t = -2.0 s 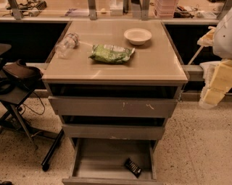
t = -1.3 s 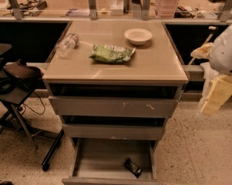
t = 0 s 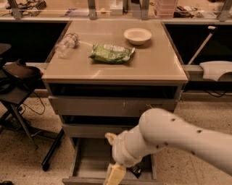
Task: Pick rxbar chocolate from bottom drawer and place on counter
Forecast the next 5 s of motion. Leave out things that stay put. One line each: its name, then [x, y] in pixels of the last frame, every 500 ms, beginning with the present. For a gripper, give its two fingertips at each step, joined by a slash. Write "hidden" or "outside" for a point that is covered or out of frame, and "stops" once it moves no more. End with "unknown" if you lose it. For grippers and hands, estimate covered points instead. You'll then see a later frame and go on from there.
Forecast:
robot gripper: [107, 184]/[106, 135] [114, 184]/[118, 135] [121, 183]/[130, 136] [127, 180]/[140, 136] [130, 176]/[149, 138] [134, 171]/[157, 140] [136, 165]/[163, 141] [137, 162]/[164, 143] [135, 164]/[159, 145] [132, 164]/[154, 148] [131, 167]/[151, 151]

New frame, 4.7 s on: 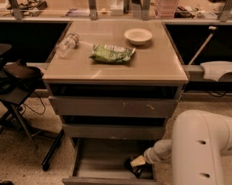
robot gripper: [131, 164]/[152, 149] [131, 167]/[151, 152] [131, 169]/[150, 154] [131, 171]/[149, 156] [131, 171]/[149, 156] [131, 171]/[149, 156] [131, 171]/[150, 156] [131, 171]/[150, 155] [131, 171]/[150, 154] [131, 171]/[150, 153] [134, 167]/[156, 143]

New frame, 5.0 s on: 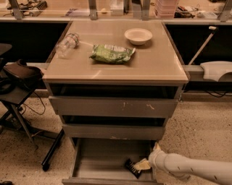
robot gripper: [134, 167]/[156, 143] [134, 167]/[157, 144] [132, 168]/[154, 145] [130, 168]/[150, 146] [129, 169]/[149, 147] [126, 175]/[143, 155] [125, 178]/[142, 158] [126, 176]/[141, 159] [128, 172]/[139, 160] [130, 169]/[138, 162] [130, 169]/[138, 161]

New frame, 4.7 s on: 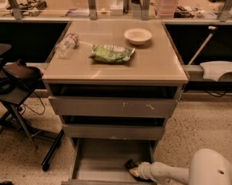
black rxbar chocolate bar: [135, 169] [136, 166] [142, 160] [148, 152] [150, 145] [152, 140] [155, 133] [161, 117] [171, 94] [177, 79] [192, 58]
robot gripper: [129, 170]/[137, 163] [131, 168]/[138, 161] [135, 162]/[143, 154] [141, 154]/[149, 147] [142, 147]/[152, 139] [145, 143]/[155, 134] [147, 135]/[158, 127] [152, 119]/[165, 111] [159, 97]/[177, 86] [163, 82]/[185, 70] [177, 62]/[200, 51]

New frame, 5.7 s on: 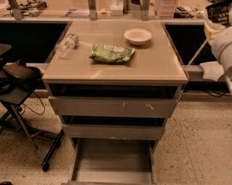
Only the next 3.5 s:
black rxbar chocolate bar: [223, 18] [196, 35] [167, 64] [165, 67] [162, 64] [158, 59] [158, 59] [158, 61]
robot gripper: [206, 23]/[230, 13] [183, 39]/[201, 29] [159, 69]/[174, 56] [158, 71]/[171, 58] [155, 68]/[167, 55] [152, 63]/[163, 50] stops

